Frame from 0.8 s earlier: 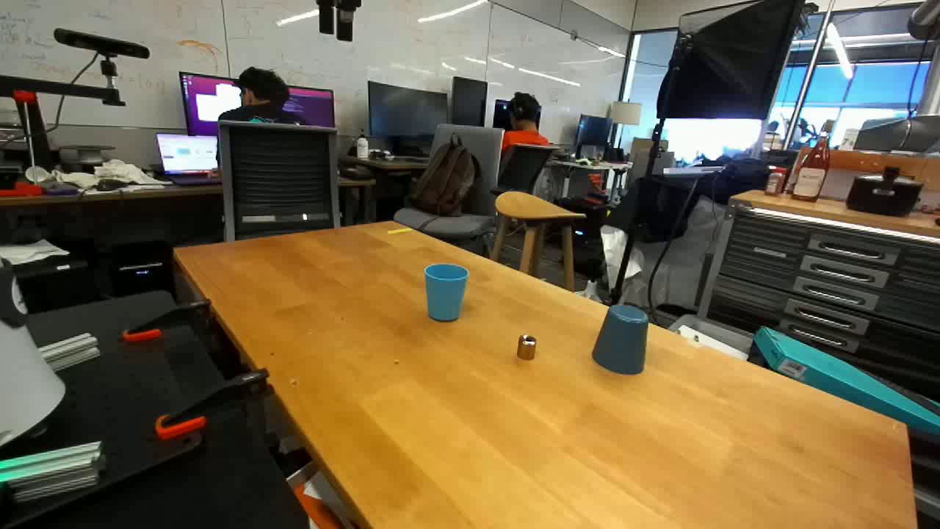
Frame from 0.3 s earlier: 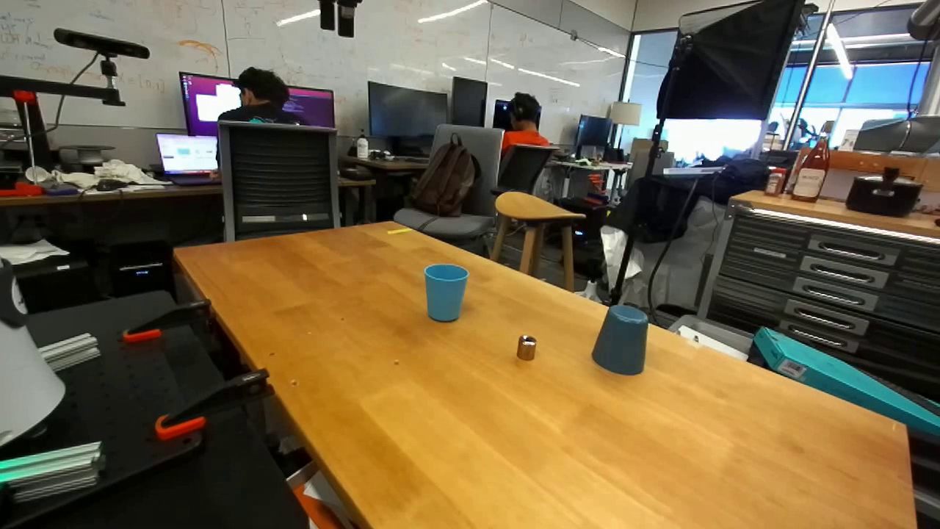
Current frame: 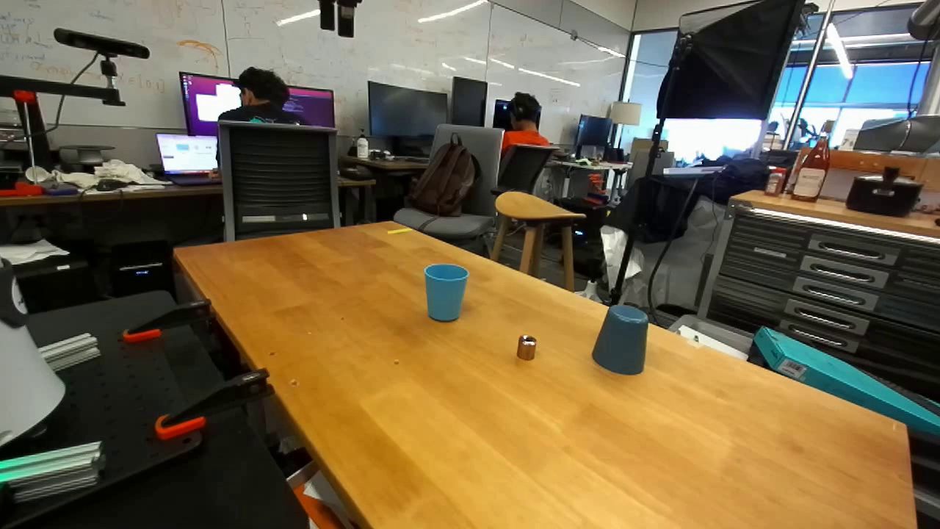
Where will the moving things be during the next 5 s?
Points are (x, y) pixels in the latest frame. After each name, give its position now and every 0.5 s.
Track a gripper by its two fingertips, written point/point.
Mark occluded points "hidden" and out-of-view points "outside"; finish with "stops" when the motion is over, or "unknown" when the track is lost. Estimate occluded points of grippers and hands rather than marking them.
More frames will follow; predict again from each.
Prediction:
small metal cylinder: (526, 347) (526, 347) (526, 347) (526, 347) (526, 347) (526, 347) (526, 347) (505, 333) (477, 293) hidden hidden
gripper: (347, 36)/(330, 30) (430, 101)/(415, 97) (508, 226)/(504, 215) (522, 297)/(523, 284) (493, 363)/(500, 349) (516, 364)/(526, 343) (520, 365)/(526, 354) (501, 357)/(503, 350) (469, 314)/(470, 308) (458, 278)/(458, 273) (445, 278)/(445, 273)

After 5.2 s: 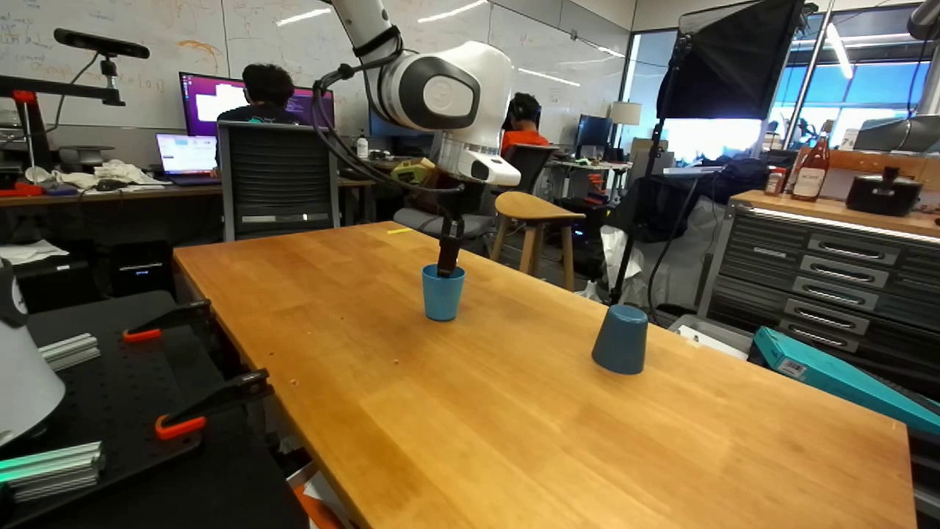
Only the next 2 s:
gripper: (442, 283)/(443, 278) (444, 289)/(444, 279) (448, 275)/(447, 275) (452, 245)/(448, 239) (482, 193)/(460, 193)

